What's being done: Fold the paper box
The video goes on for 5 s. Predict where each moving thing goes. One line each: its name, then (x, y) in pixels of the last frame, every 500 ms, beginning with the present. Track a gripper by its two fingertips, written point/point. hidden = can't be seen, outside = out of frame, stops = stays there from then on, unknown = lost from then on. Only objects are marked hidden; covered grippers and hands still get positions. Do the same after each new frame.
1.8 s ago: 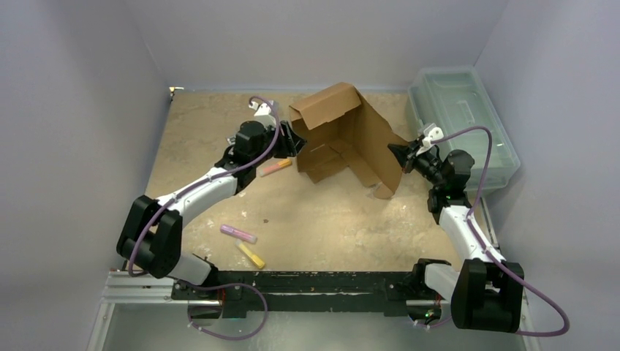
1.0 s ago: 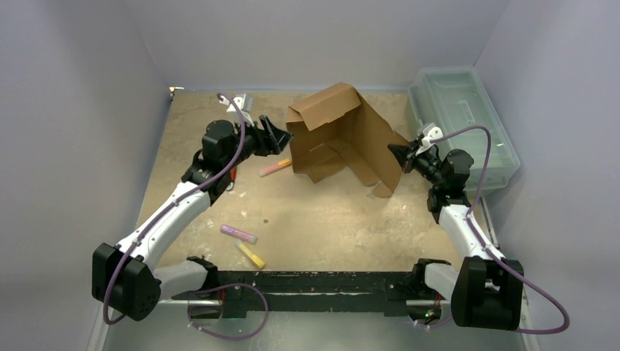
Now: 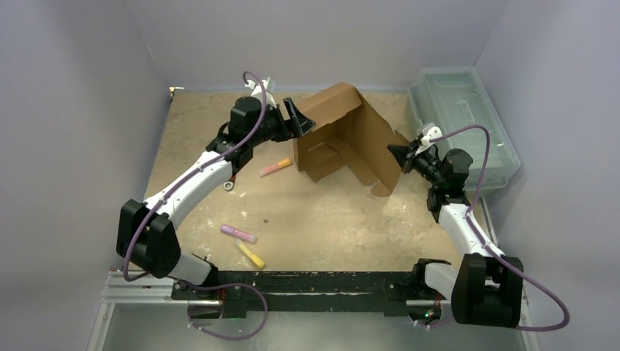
robot's left gripper: (296, 127)/(314, 123) (300, 124)/(315, 120) (297, 123)/(309, 120) (295, 118)/(303, 117) (295, 116)/(300, 115) (294, 115)/(299, 114) (293, 115)/(299, 115) (291, 118)/(300, 118) (276, 108)/(296, 112) (280, 70)/(302, 93) (299, 84)/(310, 111)
robot's right gripper: (388, 145)/(388, 145) (387, 145)/(387, 145) (387, 145)/(387, 145) (383, 150)/(383, 150) (377, 151)/(377, 151) (378, 149)/(378, 149) (380, 148)/(380, 148) stops

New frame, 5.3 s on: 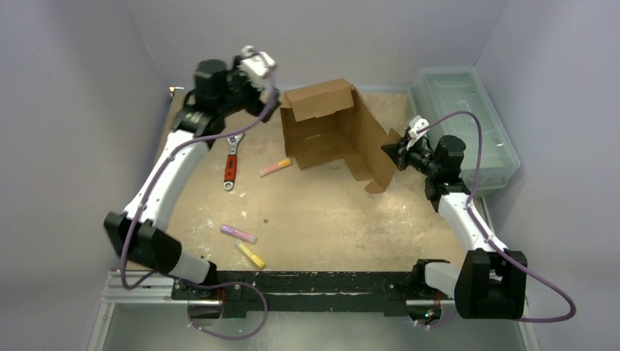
robot's left gripper: (260, 82)/(282, 103) (264, 97)/(287, 98) (280, 105)/(301, 110) (288, 110)/(306, 114) (298, 110)/(307, 112) (299, 113)/(306, 114) stops
robot's right gripper: (381, 146)/(381, 146) (381, 146)/(381, 146) (381, 146)/(381, 146) (375, 149)/(375, 149) (375, 149)/(375, 149) (377, 146)/(388, 134) (371, 113)/(386, 82) (330, 120)/(330, 90) (333, 106)/(332, 84) (332, 94)/(332, 87) (329, 90)/(330, 85)

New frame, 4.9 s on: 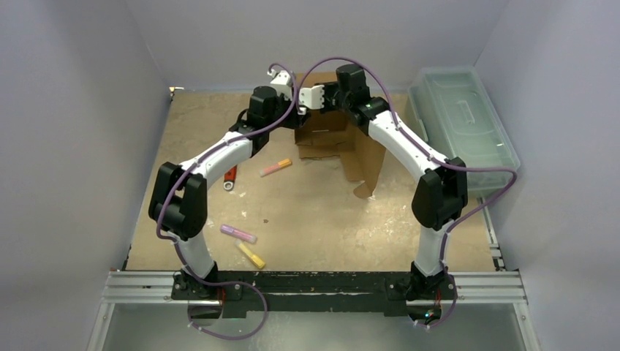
brown cardboard box: (340, 131) (339, 130) (338, 133) (339, 142) (340, 150) (340, 151) (337, 150) (336, 150) (337, 148) (342, 148) (346, 150)
robot's left gripper: (304, 113)/(310, 114) (294, 108)/(303, 109) (250, 90)/(274, 100) (272, 102)/(291, 126) (293, 99)/(304, 125) (303, 110)/(307, 126) (304, 101)/(307, 114) (306, 107)/(307, 118) (305, 105)/(305, 106) stops
robot's right gripper: (330, 91)/(330, 85) (327, 86)/(327, 84) (325, 92)/(325, 90) (326, 94)/(326, 92) (327, 106)/(327, 105) (326, 106)/(326, 105) (325, 106)/(325, 105) (325, 107)/(325, 106) (324, 107)/(324, 107) (329, 117)/(334, 90) (333, 100)/(333, 98)

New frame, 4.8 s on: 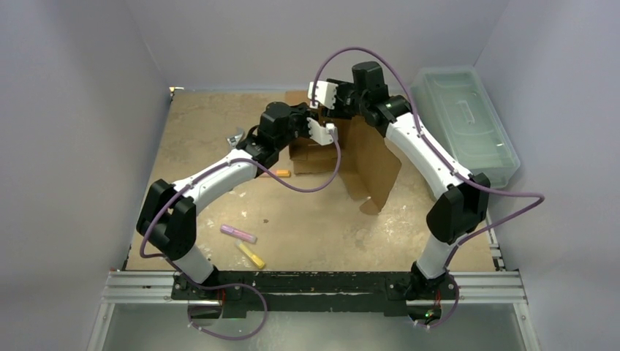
brown cardboard box: (345, 148) (349, 152) (352, 153) (348, 152) (343, 151) (327, 160) (336, 178) (339, 186) (340, 182) (337, 181) (335, 180)
robot's left gripper: (306, 105)/(307, 106) (307, 99)/(308, 106) (309, 103)/(310, 109) (306, 112)/(307, 113) (285, 124)/(286, 125) (277, 149)/(278, 150) (282, 185)/(283, 185) (283, 204)/(284, 204) stops
robot's right gripper: (333, 106)/(335, 91) (332, 97)/(332, 97) (331, 104)/(331, 104) (331, 112)/(333, 98) (337, 131)/(346, 101) (346, 175)/(353, 155) (339, 179)/(344, 158) (329, 207)/(327, 184) (337, 224)/(327, 197) (330, 232)/(319, 206) (325, 238)/(315, 217)

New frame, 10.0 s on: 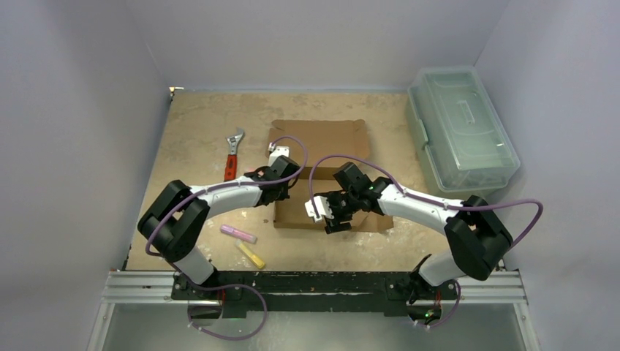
brown cardboard box: (325, 177) (325, 177) (324, 177) (324, 175) (324, 175) (324, 175) (324, 175) (317, 177) (311, 178) (307, 178) (305, 178)
robot's left gripper: (278, 191)/(279, 191) (273, 187)/(286, 187) (275, 207)/(276, 207) (267, 198)/(283, 197) (255, 161)/(275, 157) (267, 150)/(279, 143) (274, 143)/(281, 138) (272, 141)/(273, 140) (255, 152)/(255, 151) (248, 156)/(249, 156) (246, 158)/(247, 157)
robot's right gripper: (328, 230)/(321, 210) (329, 231)/(321, 210) (330, 231)/(323, 211) (333, 222)/(326, 197) (350, 191)/(355, 163) (361, 188)/(371, 165) (363, 188)/(374, 166) (364, 184)/(377, 163) (363, 181)/(378, 168) (367, 182)/(378, 177) (363, 188)/(369, 185)

